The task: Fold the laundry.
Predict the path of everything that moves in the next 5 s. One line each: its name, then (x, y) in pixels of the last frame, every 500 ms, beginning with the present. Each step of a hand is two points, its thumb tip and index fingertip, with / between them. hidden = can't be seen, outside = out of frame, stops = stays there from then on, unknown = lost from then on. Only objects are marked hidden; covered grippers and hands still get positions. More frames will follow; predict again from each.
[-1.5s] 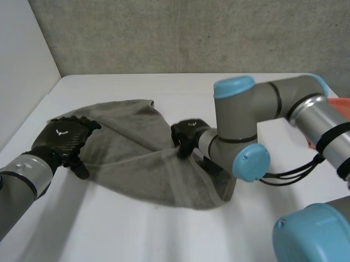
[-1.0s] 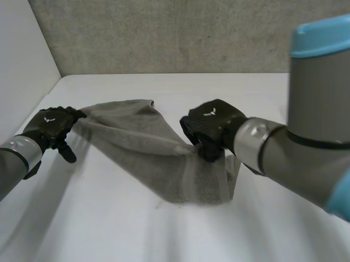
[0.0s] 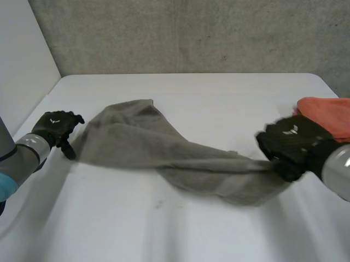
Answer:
grey towel: (172, 156) (179, 158) (185, 160) (191, 163) (191, 163) (190, 163) (190, 163) (190, 163) (190, 163) (197, 158) (205, 151)
left robot hand: (72, 157)/(83, 122) (81, 167)/(94, 133) (90, 177)/(104, 145) (99, 187)/(115, 156) (99, 179)/(112, 154) (100, 171)/(109, 152) (97, 178)/(111, 152) (97, 180)/(110, 153) (99, 168)/(108, 150) (91, 154)/(100, 127) (80, 141)/(90, 98)
right robot hand: (283, 175)/(272, 162) (291, 173)/(281, 160) (300, 171)/(289, 159) (308, 169)/(298, 158) (308, 170)/(298, 159) (307, 171)/(297, 160) (307, 173)/(297, 161) (307, 174)/(296, 162) (306, 175)/(295, 164) (315, 157)/(303, 145) (326, 135)/(313, 121)

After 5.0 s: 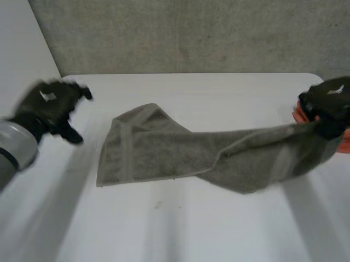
grey towel: (205, 151) (204, 153) (202, 155) (199, 145) (193, 117) (187, 90) (179, 75) (184, 149) (184, 160) (184, 171) (183, 164)
left robot hand: (80, 141)/(90, 98) (93, 153)/(101, 119) (105, 164)/(112, 139) (106, 151)/(112, 133) (89, 98)/(93, 86) (71, 46)/(75, 39) (69, 82)/(73, 75) (83, 163)/(87, 151) (66, 183)/(74, 169) (50, 203)/(61, 187) (63, 184)/(73, 161)
right robot hand: (326, 135)/(313, 121) (314, 145)/(301, 132) (302, 155)/(290, 142) (297, 141)/(287, 128) (306, 88)/(297, 77) (314, 36)/(308, 26) (293, 71)/(285, 59) (287, 194)/(274, 182) (307, 202)/(291, 189) (327, 211)/(309, 196) (310, 184)/(295, 163)

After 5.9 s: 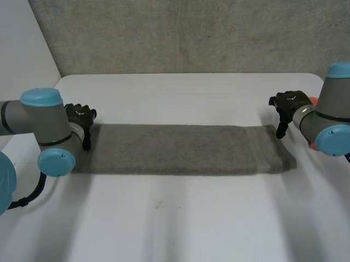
grey towel: (180, 150) (180, 150) (181, 149) (202, 154) (195, 155) (180, 155) (172, 156) (180, 158) (192, 165) (179, 166) (175, 166)
left robot hand: (87, 148)/(95, 115) (91, 156)/(99, 114) (93, 161)/(100, 117) (88, 157)/(95, 112) (98, 156)/(107, 110) (113, 157)/(123, 110) (122, 158)/(134, 111) (123, 160)/(135, 112) (120, 155)/(131, 106) (139, 142)/(147, 90) (155, 183)/(159, 140)
right robot hand: (279, 136)/(271, 103) (279, 171)/(264, 134) (289, 165)/(279, 147) (304, 130)/(295, 117) (281, 141)/(272, 124) (248, 165)/(239, 142) (227, 179)/(217, 154) (238, 172)/(231, 155) (241, 144)/(231, 131) (201, 152)/(185, 111) (193, 179)/(177, 139)

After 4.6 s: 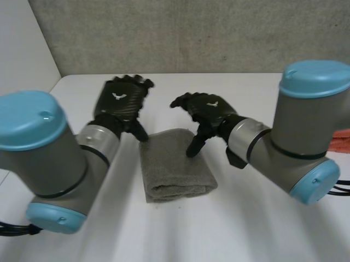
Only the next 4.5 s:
grey towel: (175, 166) (175, 166) (175, 166) (175, 166) (175, 166) (176, 165) (176, 164) (177, 164) (178, 164) (185, 161)
left robot hand: (144, 139)/(152, 85) (155, 176)/(162, 129) (157, 148)/(176, 92) (165, 138)/(189, 76) (165, 138)/(189, 76) (165, 138)/(188, 76) stops
right robot hand: (190, 154)/(172, 106) (200, 174)/(185, 133) (225, 157)/(214, 111) (210, 196)/(190, 149) (190, 200)/(169, 156) (185, 191)/(168, 158) (188, 187)/(172, 157) (196, 194)/(178, 156) (191, 190)/(176, 158) (199, 177)/(184, 154)

